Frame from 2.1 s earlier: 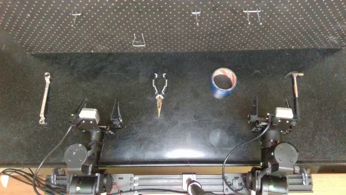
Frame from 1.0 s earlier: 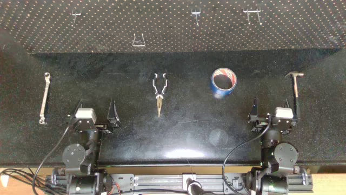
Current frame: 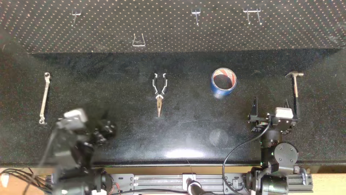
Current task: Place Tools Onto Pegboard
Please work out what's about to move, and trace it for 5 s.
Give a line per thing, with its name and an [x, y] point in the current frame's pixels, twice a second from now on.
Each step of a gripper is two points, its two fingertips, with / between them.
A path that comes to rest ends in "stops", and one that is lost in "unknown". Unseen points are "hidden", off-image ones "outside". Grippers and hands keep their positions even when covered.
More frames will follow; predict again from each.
silver ring wrench: [45, 98] [45, 98] [45, 98] [45, 98] [45, 98] [45, 98] [45, 98] [45, 98] [43, 97] [37, 97] [48, 94]
robot's left gripper: [80, 121]/[105, 112] [25, 93]/[56, 91] [30, 108]/[57, 108] [35, 105]/[62, 105] [35, 103]/[60, 102] [35, 103]/[60, 102] [34, 102]/[59, 101] [39, 101]/[49, 100] [42, 98]/[42, 98] [46, 105]/[47, 105] [48, 91]/[48, 91]

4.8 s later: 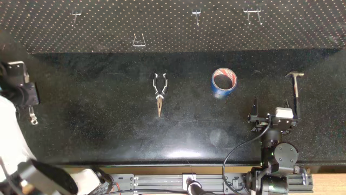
silver ring wrench: [29, 96] [68, 89] [73, 74] [75, 65] [79, 56] [81, 52] [82, 49] [83, 47] [81, 45] [81, 43] [83, 41]
robot's left gripper: [28, 94]/[29, 94] [71, 93]/[71, 93] [73, 70]/[73, 70] [78, 66]/[78, 66] [80, 59]/[80, 59] [80, 53]/[80, 53] [84, 50]/[84, 50] [83, 50]/[83, 50] [81, 50]/[81, 50] [81, 47]/[81, 47] [83, 46]/[83, 46]

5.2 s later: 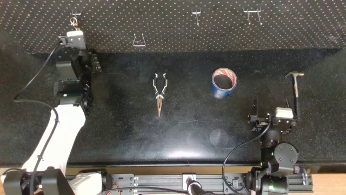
silver ring wrench: [83, 41] [86, 33] stops
robot's left gripper: [83, 44]/[83, 44] [70, 44]/[94, 40] [74, 55]/[102, 51] [91, 105]/[115, 97] [114, 123]/[137, 114] [138, 95]/[165, 91] [140, 93]/[165, 90] [142, 83]/[167, 81] [146, 85]/[171, 85] [148, 84]/[173, 82] [149, 84]/[173, 81]

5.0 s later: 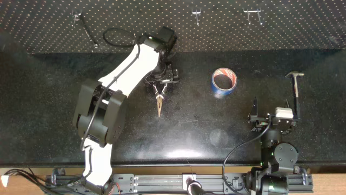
robot's left gripper: [149, 84]/[173, 81] [149, 85]/[173, 82] [155, 84]/[168, 82] [155, 84]/[168, 82] [155, 84]/[168, 82] [153, 76]/[167, 74] [147, 63]/[163, 61] [119, 35]/[137, 31] [122, 12]/[141, 9] [126, 10]/[144, 6] [127, 13]/[144, 9]

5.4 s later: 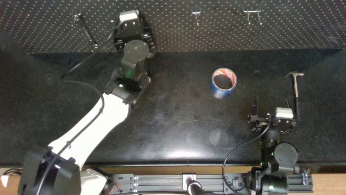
robot's left gripper: [125, 20]/[142, 16] [127, 25]/[143, 21] [128, 25]/[143, 21] [129, 29]/[144, 25] [130, 29]/[145, 25] [127, 32]/[148, 27] [124, 41]/[151, 36] [97, 58]/[129, 54] [72, 78]/[106, 72] [59, 93]/[88, 88] [92, 98]/[121, 101]

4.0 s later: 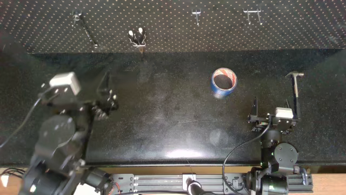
robot's left gripper: [72, 78]/[106, 72] [59, 93]/[88, 88] [92, 98]/[121, 101] [93, 97]/[123, 102] stops
robot's right gripper: [255, 97]/[283, 99] [255, 97]/[283, 99] [255, 97]/[283, 99] [255, 97]/[283, 99] [255, 97]/[283, 99] [254, 99]/[282, 101] [241, 80]/[265, 83] [219, 78]/[243, 78] [202, 80]/[225, 75] [197, 80]/[219, 75] [196, 79]/[218, 75]

